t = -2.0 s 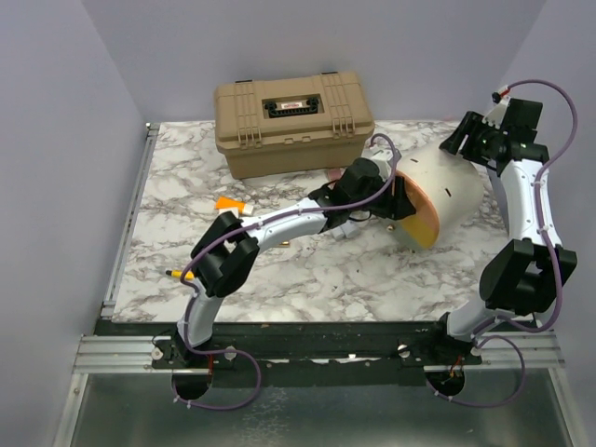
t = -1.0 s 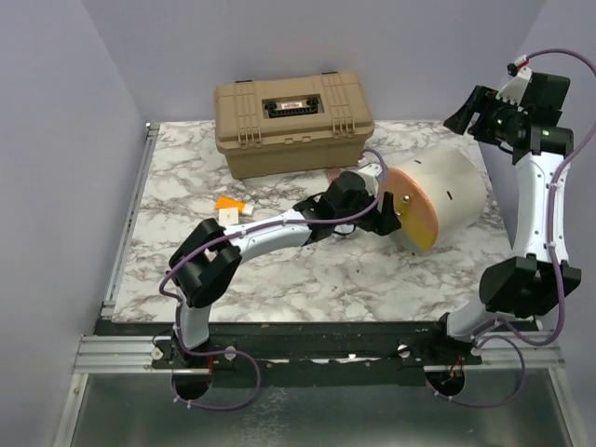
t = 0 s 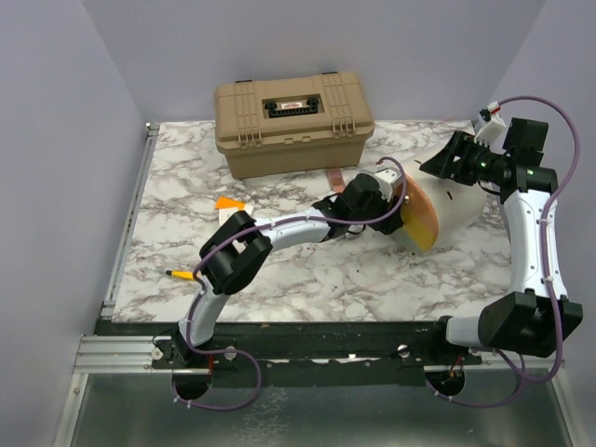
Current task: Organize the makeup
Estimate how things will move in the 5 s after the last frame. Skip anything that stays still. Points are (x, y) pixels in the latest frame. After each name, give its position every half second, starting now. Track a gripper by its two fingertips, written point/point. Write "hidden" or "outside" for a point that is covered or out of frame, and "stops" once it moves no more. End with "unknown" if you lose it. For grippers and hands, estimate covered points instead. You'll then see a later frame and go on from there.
yellow drawer: (411, 219) (411, 219) (411, 219) (412, 218) (411, 217) (406, 219) (403, 219) (400, 219) (398, 219) stops
robot's left gripper: (390, 215)/(402, 223) (392, 209)/(402, 217) (395, 204)/(405, 211) (396, 207)/(405, 214) (399, 210)/(403, 213) (389, 217)/(393, 220) (381, 222)/(385, 226) (376, 227)/(380, 230) (373, 227)/(379, 232) (362, 219)/(376, 230) (330, 210)/(350, 221)
robot's right gripper: (422, 166)/(438, 171) (422, 167)/(438, 171) (422, 167)/(438, 171) (422, 167)/(438, 171) (422, 167)/(438, 171) (423, 166)/(440, 171) (429, 161)/(450, 166) (434, 158)/(459, 163) (430, 160)/(453, 165) (425, 161)/(447, 165) (420, 150)/(441, 153)

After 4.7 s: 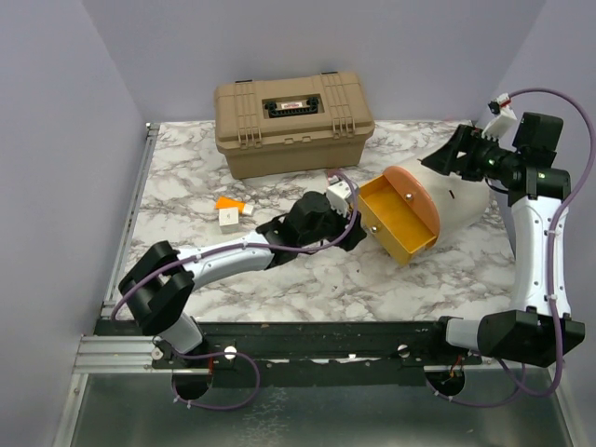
small white box: (228, 217) hidden hidden (228, 217) hidden hidden hidden hidden hidden hidden (264, 189)
robot's left gripper: (350, 222)/(366, 234) (308, 203)/(331, 211) (220, 202)/(248, 192) (205, 215)/(231, 206) (212, 216)/(238, 210) (216, 219)/(237, 215) (218, 222)/(234, 218) (216, 221)/(233, 217) (217, 210)/(234, 207) (239, 201)/(256, 200) (251, 195)/(268, 195)
robot's right gripper: (424, 160)/(445, 164) (400, 149)/(421, 148) (382, 155)/(405, 155) (391, 162)/(418, 162) (392, 162)/(418, 162) (391, 167)/(418, 167) (392, 169)/(419, 168) (400, 166)/(428, 166) (405, 163)/(435, 164) (386, 168)/(410, 164) (367, 191)/(387, 186)

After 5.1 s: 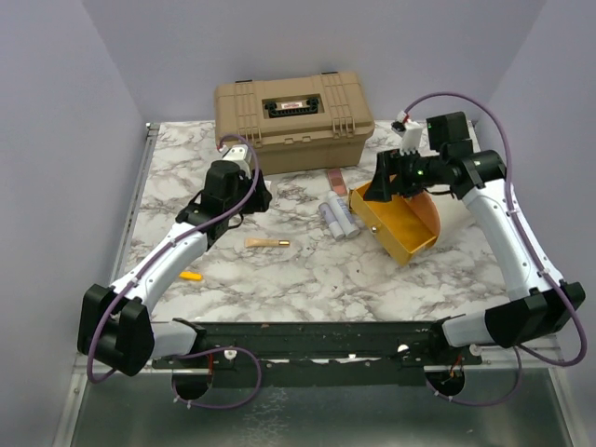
small white box: (267, 190) (274, 191) (276, 192) (300, 184) (364, 188) (395, 203) hidden hidden hidden hidden (373, 202)
robot's left gripper: (252, 195)/(269, 195) (259, 195)/(276, 196) (264, 196)/(281, 198) (271, 193)/(287, 195) (351, 181)/(365, 191) (387, 206)/(399, 220) (379, 197)/(391, 211) (368, 196)/(380, 210) (365, 194)/(381, 211) (362, 188)/(381, 206) (336, 162)/(364, 178)
robot's right gripper: (364, 197)/(385, 191) (353, 208)/(375, 202) (349, 215)/(370, 209) (348, 213)/(369, 207) (401, 156)/(437, 157) (422, 150)/(461, 162) (420, 153)/(458, 164) (426, 154)/(464, 167) (421, 160)/(456, 173) (419, 156)/(452, 171) (414, 161)/(448, 174)

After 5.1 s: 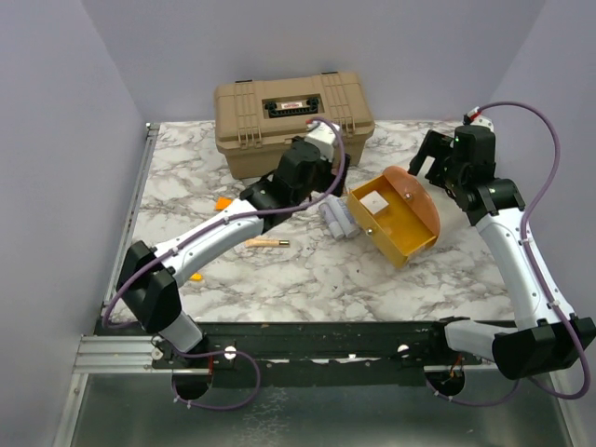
white bottle: (343, 214) (343, 214) (343, 214) (343, 214) (343, 214) (343, 214) (343, 215) (339, 219) (330, 226) (322, 230) (322, 230)
lavender bottle: (331, 221) (331, 221) (331, 221) (331, 221) (331, 221) (331, 221) (332, 221) (325, 224) (305, 233) (288, 240) (278, 244)
robot's left gripper: (315, 161)/(345, 172) (284, 172)/(312, 173) (299, 194)/(323, 193) (311, 179)/(334, 179) (328, 179)/(351, 180) (319, 187)/(341, 185) (325, 182)/(346, 181) (316, 187)/(329, 185) (305, 194)/(318, 193) (302, 192)/(315, 192) (302, 183)/(316, 184)
robot's right gripper: (414, 161)/(448, 174) (414, 162)/(447, 174) (413, 162)/(446, 174) (411, 162)/(444, 173) (410, 161)/(443, 172) (406, 161)/(438, 172) (404, 162)/(436, 172) (403, 162)/(435, 172) (402, 162)/(433, 172) stops

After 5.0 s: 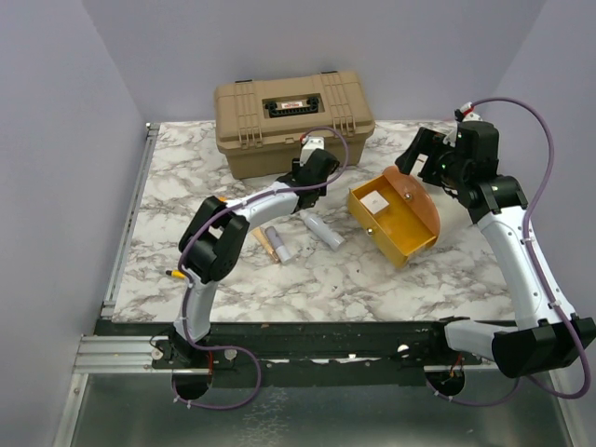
pink blush palette: hidden hidden (366, 189) (378, 193) (399, 216) (401, 217) (406, 218) (407, 221) (405, 229) stops
robot's left gripper: (302, 183)/(316, 184) (310, 175)/(324, 177) (352, 193)/(365, 198) (369, 192)/(382, 195) (390, 215)/(403, 217) (393, 216)/(407, 217) (395, 217)/(410, 217) (396, 218)/(412, 219) (395, 218)/(414, 220) (397, 218)/(415, 221) (378, 212)/(398, 219)

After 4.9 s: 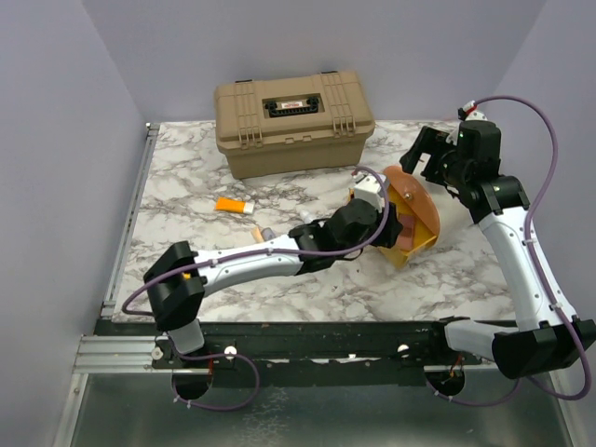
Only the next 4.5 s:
robot's left gripper: (382, 219)/(401, 225) (326, 182)/(354, 184) (306, 164)/(330, 163) (320, 181)/(342, 181) (337, 196)/(358, 197) (336, 199)/(350, 200) (322, 201)/(328, 202) (293, 199)/(299, 200) (301, 183)/(307, 184) (301, 174)/(307, 175)

